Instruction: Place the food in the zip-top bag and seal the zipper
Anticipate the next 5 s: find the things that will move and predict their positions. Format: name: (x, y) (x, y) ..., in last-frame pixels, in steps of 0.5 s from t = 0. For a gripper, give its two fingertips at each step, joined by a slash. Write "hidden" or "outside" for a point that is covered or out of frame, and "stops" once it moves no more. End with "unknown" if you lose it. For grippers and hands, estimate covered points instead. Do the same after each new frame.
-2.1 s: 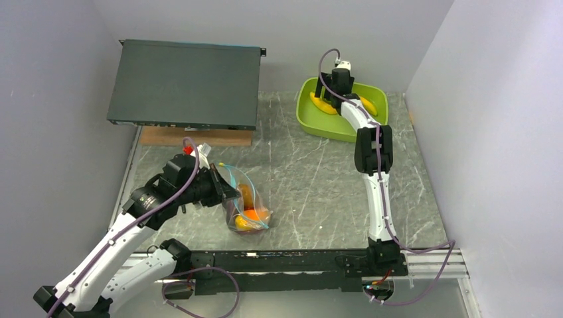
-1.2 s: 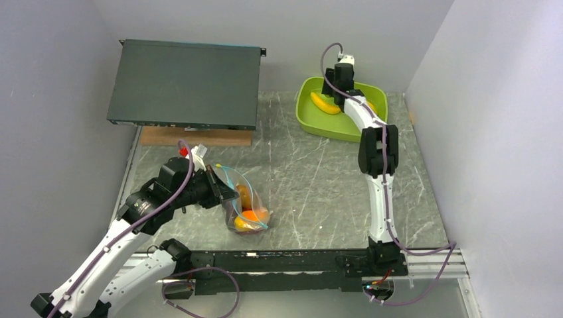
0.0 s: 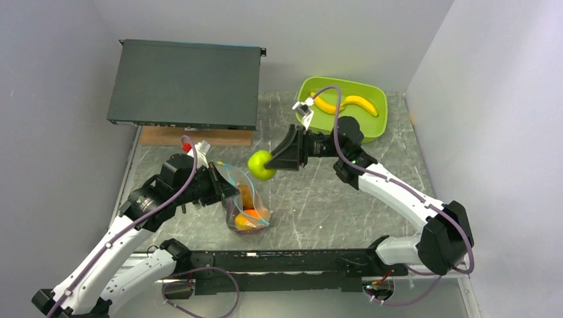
green apple: (262, 165) (246, 193) (250, 194) (252, 200) (246, 208) stops
robot's right gripper: (265, 164)/(264, 159) (248, 191)/(248, 187) (249, 192)/(256, 188) (250, 200)/(260, 193) (248, 196)/(260, 186) (241, 189)/(250, 180) (295, 118)/(316, 114) (317, 104)/(340, 98) (320, 106)/(339, 98) (313, 104)/(331, 96) (318, 109)/(324, 106)

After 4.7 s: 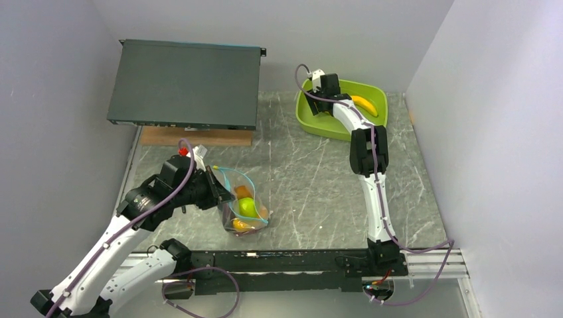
yellow banana: (325, 106) (326, 109) (308, 91) (278, 109) (251, 147) (244, 171) (246, 182) (244, 188) (239, 186) stops
robot's right gripper: (314, 110)/(328, 103) (317, 108)/(323, 106) (314, 73)/(321, 73) (268, 109)/(271, 111) (244, 142)/(245, 148) (240, 165)/(244, 172) (241, 174)/(245, 181) (237, 176)/(242, 183) (231, 174)/(237, 181) (228, 169)/(234, 175) (225, 168)/(231, 174)

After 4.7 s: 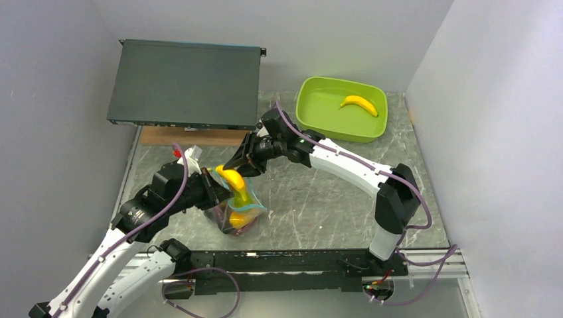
yellow banana: (235, 184) (235, 184) (234, 186) (233, 190) (232, 193) (230, 191) (232, 194) (231, 194) (229, 197) stops
robot's left gripper: (233, 194)/(233, 194) (232, 194)/(232, 194) (231, 195)/(231, 195) (229, 196)/(229, 196) (228, 197)/(228, 197) (224, 195)/(224, 195) (226, 198)/(226, 198) (224, 195)/(224, 195) (218, 195)/(223, 191) (213, 193)/(229, 182) (215, 186)/(230, 175)
robot's right gripper: (225, 169)/(231, 175) (225, 168)/(231, 174) (223, 175)/(233, 182) (227, 176)/(243, 175) (234, 187)/(249, 176) (239, 181)/(239, 181) (241, 196)/(241, 196) (237, 196)/(237, 195) (236, 196)/(236, 196) (235, 197)/(236, 197) (232, 199)/(232, 199)

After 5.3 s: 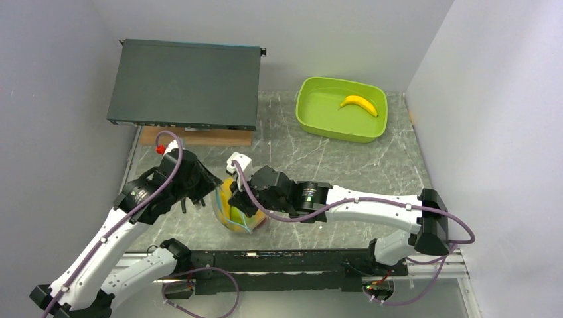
clear zip-top bag with blue zipper: (238, 206) (226, 196) (228, 199) (237, 206) (238, 209) (238, 211) (239, 212) (241, 211) stops
green apple: (238, 214) (222, 211) (218, 212) (222, 217) (225, 219) (224, 219) (225, 219) (228, 219) stops
yellow banana: (226, 200) (222, 191) (233, 193) (245, 202) (248, 204) (248, 206) (247, 206) (249, 204) stops
brown oval fruit: hidden hidden (234, 203) (243, 211) (245, 213) (245, 214) (245, 214) (248, 214) stops
red-orange peach: (257, 216) (238, 209) (241, 212) (251, 218) (254, 220) (253, 221) (254, 221) (257, 221) stops
robot's left gripper: (217, 184)/(221, 181) (217, 181)/(217, 181) (234, 185)/(234, 185) (245, 197)/(245, 197) (246, 198)/(246, 198) (245, 198)/(245, 198) (245, 185)/(253, 195) (252, 176)/(260, 185) (261, 176)/(264, 180) (264, 179)/(265, 179) (260, 183)/(260, 183)
robot's right gripper: (229, 201)/(229, 201) (228, 208)/(239, 191) (250, 184)/(260, 162) (266, 176)/(267, 159) (260, 187)/(258, 174) (258, 188)/(257, 185) (260, 188)/(259, 188) (261, 187)/(261, 187) (261, 187)/(261, 187) (261, 187)/(261, 187) (266, 184)/(266, 184)

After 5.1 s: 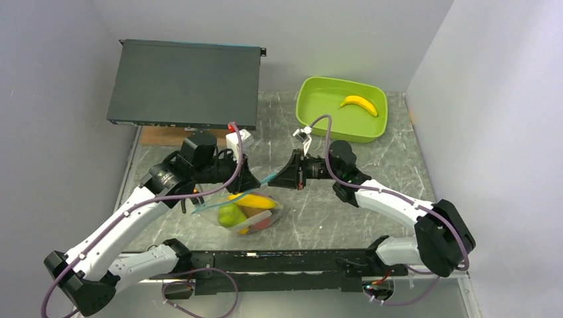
clear zip-top bag with blue zipper: (245, 207) (262, 199) (269, 194) (273, 191) (287, 177) (306, 158) (313, 163) (318, 168) (321, 171) stops
green apple: (231, 216) (246, 210) (253, 204) (258, 199) (272, 182) (291, 157) (297, 161) (303, 166) stops
yellow banana: (252, 201) (265, 192) (273, 186) (280, 182) (297, 170) (319, 155) (327, 162) (333, 169) (333, 173) stops
brown oval fruit: (252, 210) (265, 203) (272, 197) (276, 193) (290, 179) (309, 162) (316, 168) (321, 175) stops
yellow-orange fruit: (241, 227) (250, 222) (256, 218) (260, 214) (271, 195) (287, 171) (294, 177) (298, 183) stops
red-orange peach: (260, 220) (271, 213) (276, 209) (280, 206) (290, 193) (305, 176) (312, 184) (316, 190) stops
robot's left gripper: (258, 183)/(259, 184) (241, 193)/(241, 193) (232, 200)/(233, 200) (222, 199)/(234, 207) (214, 190)/(232, 200) (213, 192)/(231, 203) (218, 193)/(236, 203) (218, 195)/(235, 206) (216, 191)/(236, 203) (168, 154)/(192, 167) (119, 137)/(147, 150)
robot's right gripper: (268, 182)/(268, 182) (288, 170)/(288, 170) (296, 167)/(296, 167) (301, 164)/(302, 164) (326, 148)/(326, 149) (343, 148)/(344, 148) (332, 149)/(332, 149) (359, 169)/(360, 169) (355, 162)/(368, 167) (383, 131)/(414, 137) (426, 124)/(462, 135)

